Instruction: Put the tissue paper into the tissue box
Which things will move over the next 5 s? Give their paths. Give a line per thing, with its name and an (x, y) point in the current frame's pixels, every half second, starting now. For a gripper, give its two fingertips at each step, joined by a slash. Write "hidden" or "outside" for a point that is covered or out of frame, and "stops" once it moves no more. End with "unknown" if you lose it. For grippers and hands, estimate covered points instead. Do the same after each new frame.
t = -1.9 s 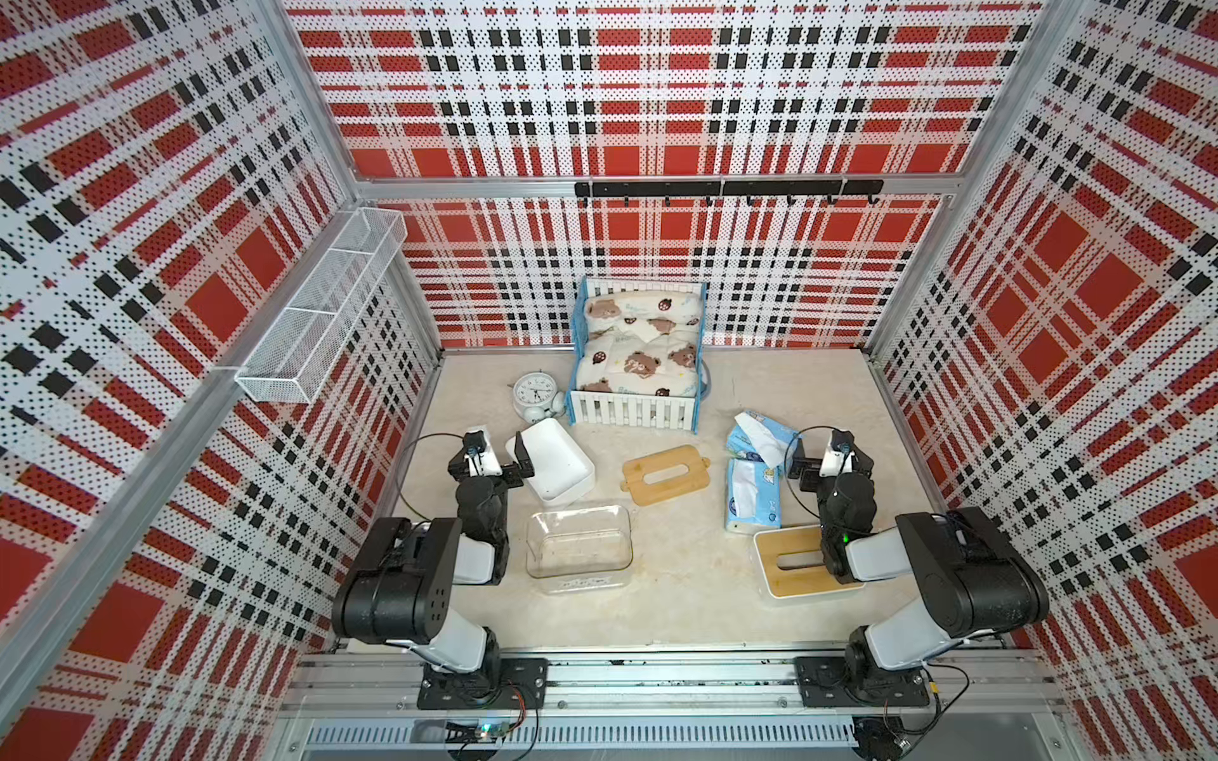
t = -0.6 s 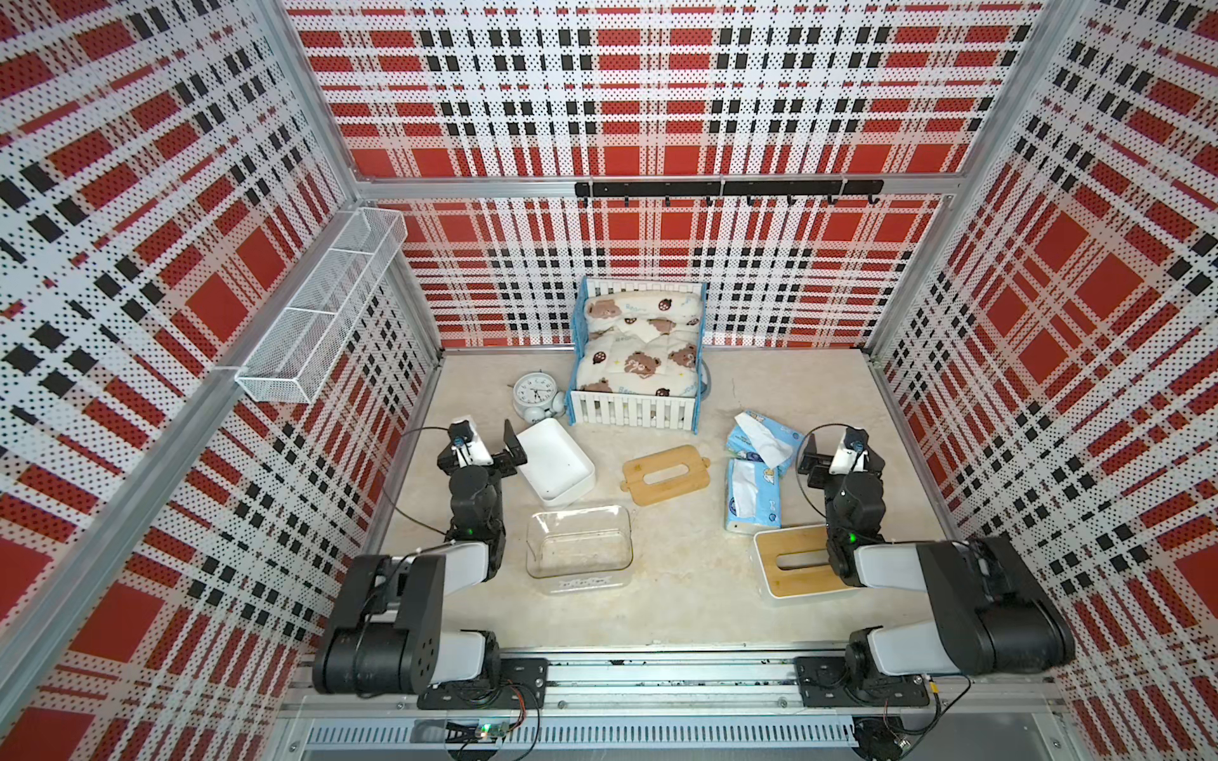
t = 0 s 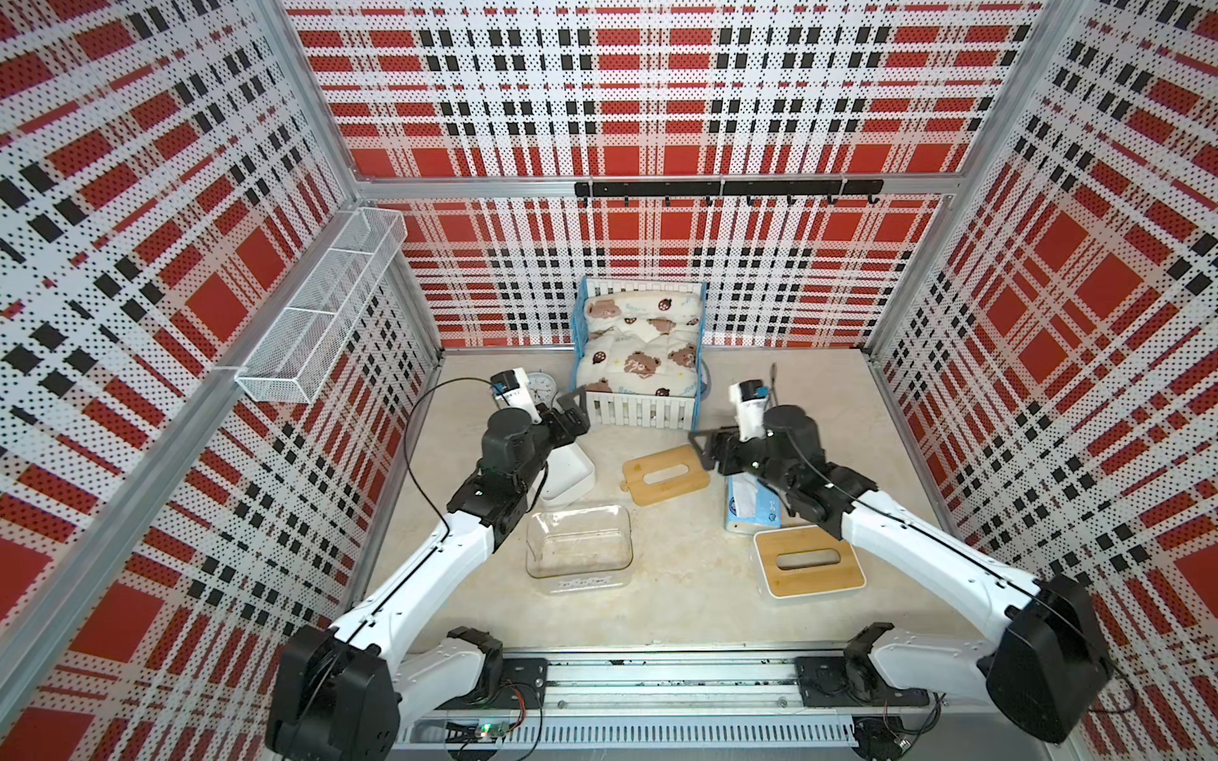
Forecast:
clear plastic tissue box: (580, 546) (580, 546) (605, 537) (641, 526) (650, 529) stops
blue tissue paper pack: (752, 495) (752, 495) (752, 495) (752, 495) (752, 495) (752, 495) (750, 495) (745, 493) (734, 462) (702, 477) (688, 486)
robot's left gripper: (539, 405)/(578, 390) (495, 450)/(539, 430) (526, 458)/(572, 445) (583, 482)/(628, 479) (609, 497)/(654, 498) (601, 467)/(649, 467) (604, 459)/(653, 461) (603, 455)/(650, 456) (627, 423)/(666, 435) (661, 428)/(690, 451) (668, 445)/(676, 451)
robot's right gripper: (690, 435)/(721, 431) (610, 517)/(632, 511) (647, 507)/(659, 504) (683, 499)/(698, 496) (714, 471)/(748, 467) (771, 484)/(797, 490) (764, 487)/(778, 492) (764, 482)/(766, 482) (753, 434)/(755, 434) (700, 445)/(701, 444) (694, 460)/(694, 458)

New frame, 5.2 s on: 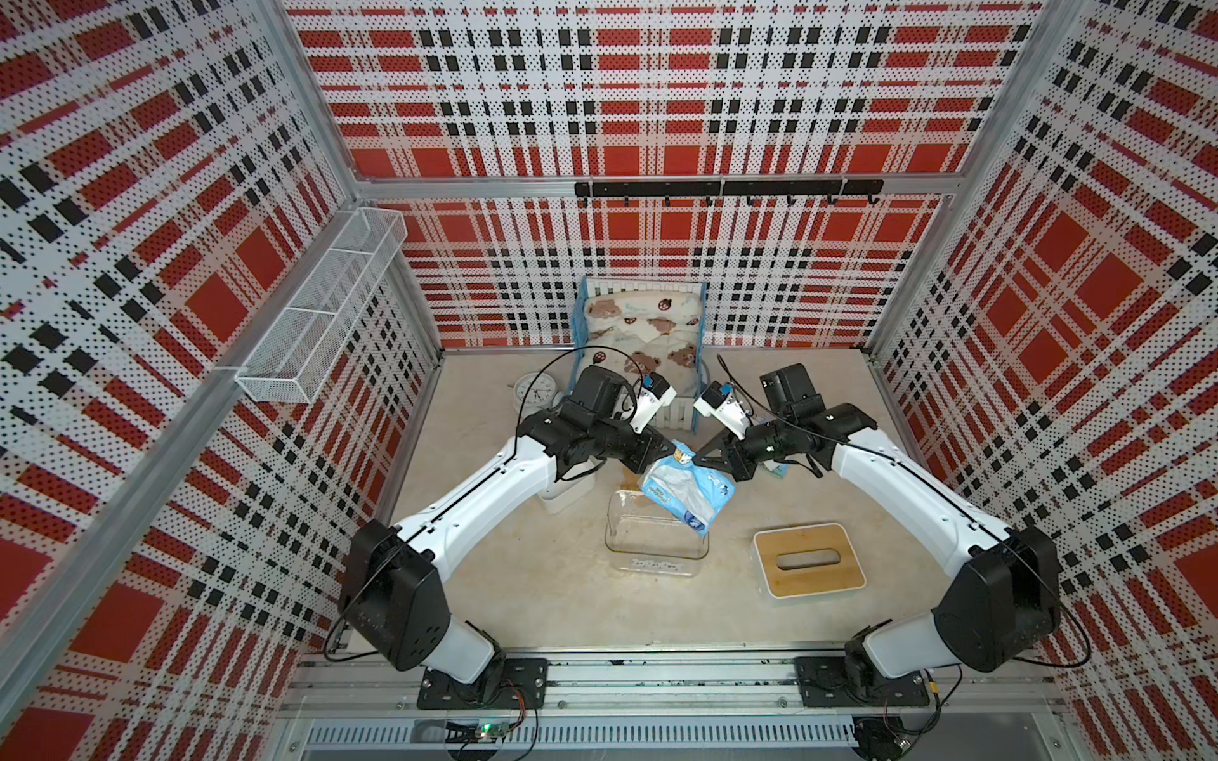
blue tissue paper pack: (687, 487) (664, 490) (660, 506) (667, 509) (668, 514) (668, 519) (660, 512) (660, 518) (659, 527) stops
robot's left gripper: (672, 449)/(673, 450) (638, 456)/(640, 456) (625, 482)/(627, 482) (636, 487)/(638, 487) (630, 490)/(632, 489) (636, 497)/(637, 497) (627, 488)/(628, 488) (629, 494)/(630, 493) (634, 505)/(636, 505) (628, 495)/(641, 494) (596, 440)/(613, 437)
robot's right gripper: (694, 461)/(695, 459) (691, 457)/(703, 443) (692, 442)/(720, 426) (698, 443)/(729, 429) (698, 444)/(730, 431) (700, 444)/(732, 431) (703, 447)/(736, 434) (703, 456)/(736, 443) stops

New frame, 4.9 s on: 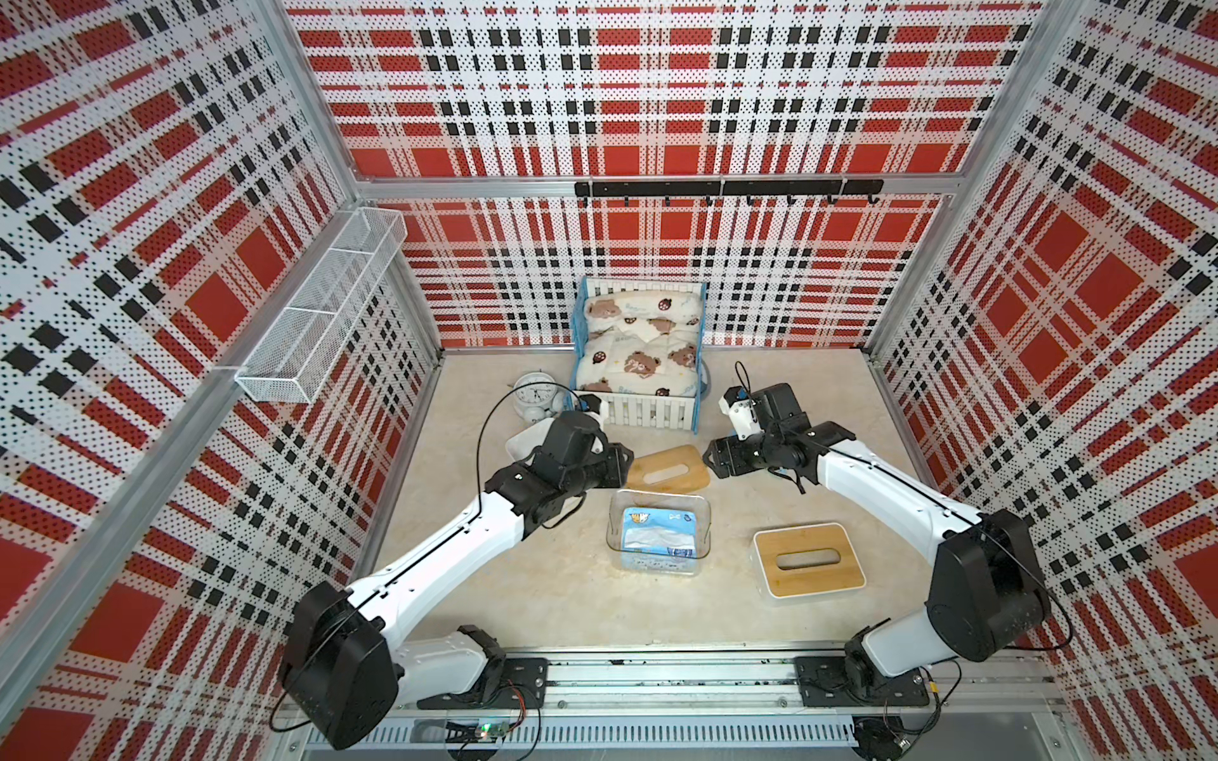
slotted wooden lid with tabs: (666, 472) (666, 472) (666, 472) (666, 472) (666, 472) (666, 472) (666, 472) (666, 472) (666, 463) (668, 441) (678, 439)
robot's left gripper: (615, 456)/(631, 456) (595, 423)/(625, 423) (623, 437)/(654, 460) (636, 438)/(654, 469) (641, 442)/(655, 474) (648, 448)/(658, 474) (650, 454)/(658, 474) (652, 456)/(658, 471) (652, 447)/(658, 462) (652, 415)/(658, 432) (663, 411)/(668, 431)
robot's right gripper: (705, 459)/(737, 451) (699, 463)/(729, 457) (708, 466)/(738, 461) (712, 464)/(741, 459) (711, 467)/(740, 463) (711, 468)/(740, 465) (712, 468)/(741, 465) (711, 466)/(739, 463) (709, 460)/(735, 458) (713, 425)/(737, 423) (702, 423)/(711, 424)

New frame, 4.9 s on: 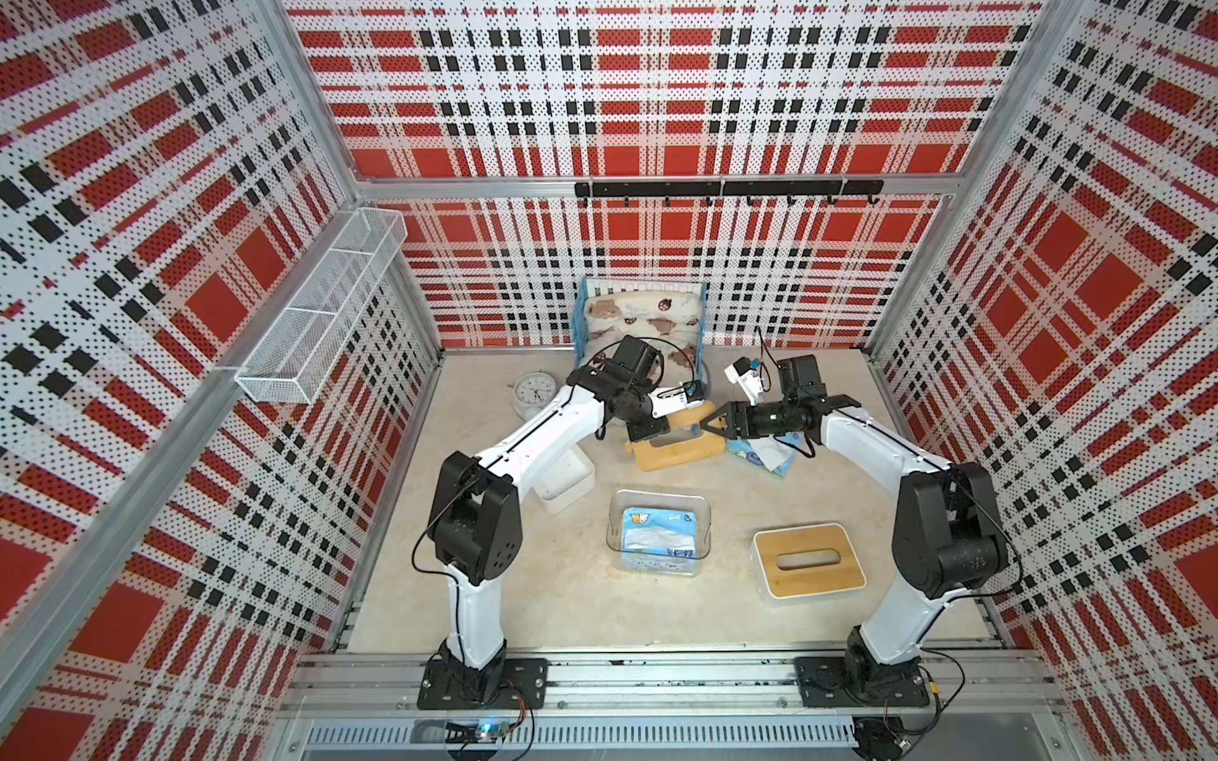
clear plastic tissue box: (658, 533) (658, 533) (658, 533) (658, 533) (662, 514) (664, 502) stops
blue tissue paper pack: (658, 535) (658, 535) (658, 535) (658, 535) (660, 519) (662, 508) (662, 506) (662, 506) (665, 498) stops
slotted wooden lid with tabs: (678, 438) (683, 447) (723, 417) (723, 425) (733, 432) (746, 430) (740, 432) (741, 435) (747, 437) (708, 444) (679, 464)
robot's left gripper: (662, 411)/(667, 430) (667, 413)/(671, 429) (639, 412)/(664, 430) (661, 479)/(680, 512) (652, 461)/(667, 484) (658, 438)/(678, 461) (633, 459)/(650, 475) (663, 466)/(665, 471) (678, 452)/(681, 463) (623, 399)/(644, 412) (571, 431)/(601, 430)
robot's right gripper: (703, 424)/(716, 424) (704, 430)/(706, 431) (745, 406)/(748, 406) (747, 414)/(750, 415) (754, 421)/(757, 422) (771, 419)/(775, 419) (764, 421)/(767, 422) (765, 423)/(769, 424) (773, 427)/(776, 428) (744, 428)/(746, 430) (703, 452)/(705, 454)

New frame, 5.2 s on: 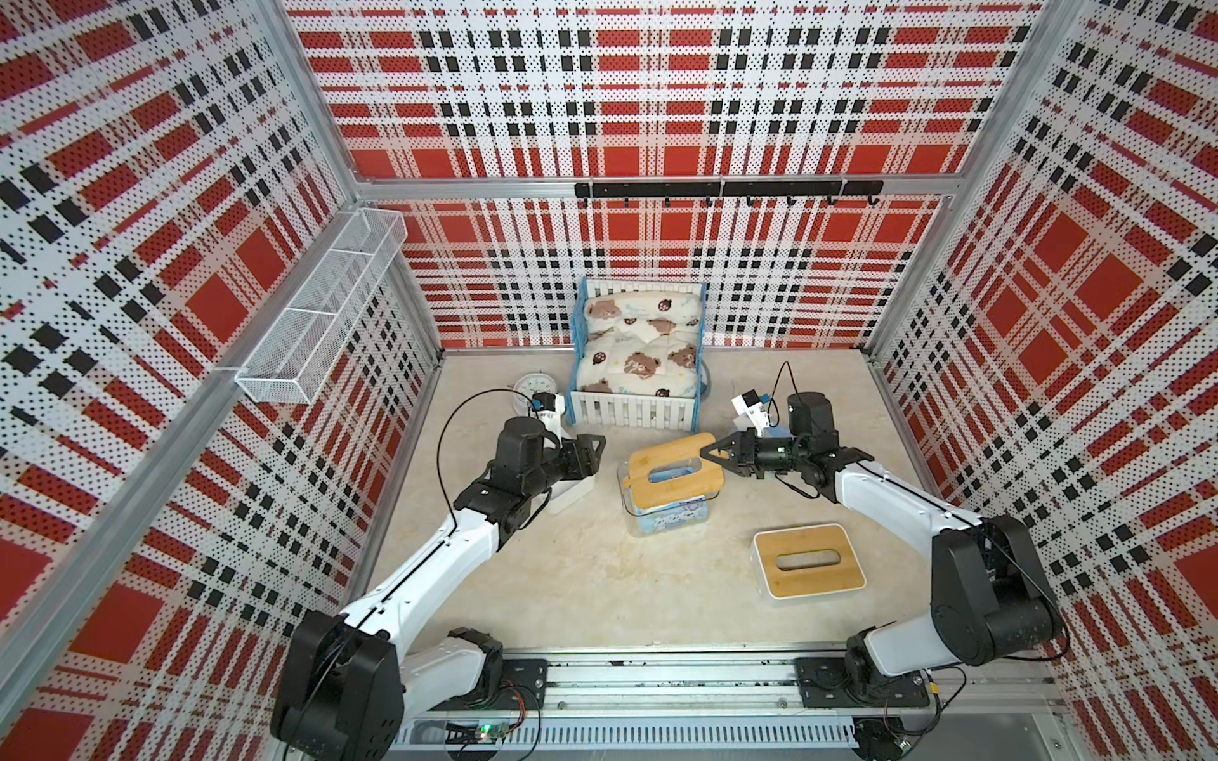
robot's left gripper: (574, 442)/(603, 439) (578, 452)/(607, 449) (592, 460)/(621, 457) (598, 475)/(627, 471) (602, 486)/(632, 479) (621, 495)/(641, 489) (624, 493)/(638, 488) stops
robot's right gripper: (701, 453)/(703, 455) (695, 455)/(696, 457) (691, 456)/(693, 458) (690, 459)/(692, 461) (691, 461)/(692, 463) (691, 461)/(692, 463) (694, 461)/(696, 463) (703, 465)/(709, 468) (724, 460)/(735, 463) (725, 469)/(739, 474) (724, 473)/(733, 476)

